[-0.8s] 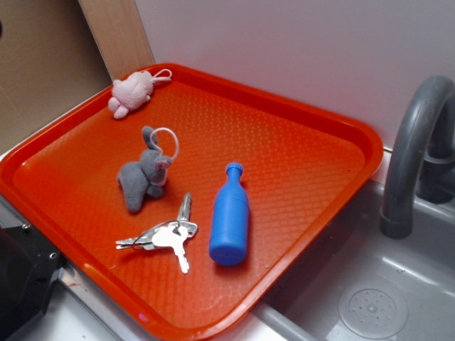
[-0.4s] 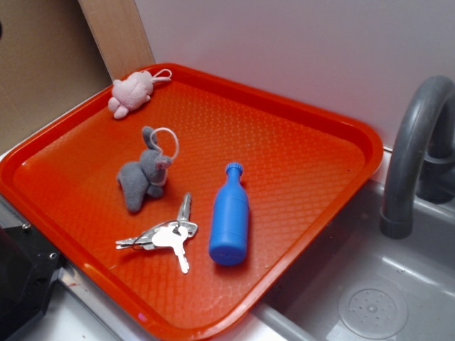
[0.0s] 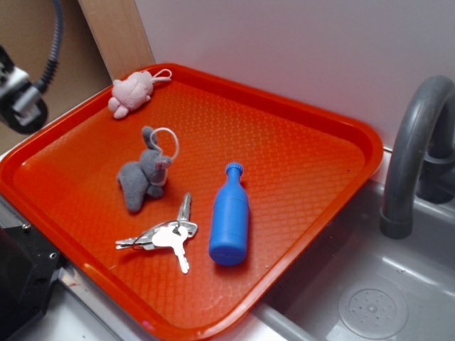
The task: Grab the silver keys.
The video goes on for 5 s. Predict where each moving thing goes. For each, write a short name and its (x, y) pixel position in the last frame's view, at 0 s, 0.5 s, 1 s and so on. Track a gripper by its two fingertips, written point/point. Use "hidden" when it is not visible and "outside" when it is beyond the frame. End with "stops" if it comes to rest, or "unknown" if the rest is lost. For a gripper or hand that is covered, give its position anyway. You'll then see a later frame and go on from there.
silver keys: (165, 234) (165, 234) (165, 234) (162, 224) (159, 213) (158, 212) (158, 212) (159, 211) (160, 211) stops
gray plush bunny: (144, 173) (144, 173) (144, 173) (144, 173) (144, 173) (144, 173) (144, 173) (147, 169) (150, 166) stops
robot's right gripper: outside/(27, 123) (47, 143)/(78, 183) (125, 193)/(150, 238) (152, 215)/(173, 255) (156, 227)/(165, 246) (146, 214)/(151, 225) (144, 211)/(156, 241) (146, 220)/(162, 261) (146, 228)/(162, 269) (148, 237)/(157, 262) (152, 240)/(156, 252)

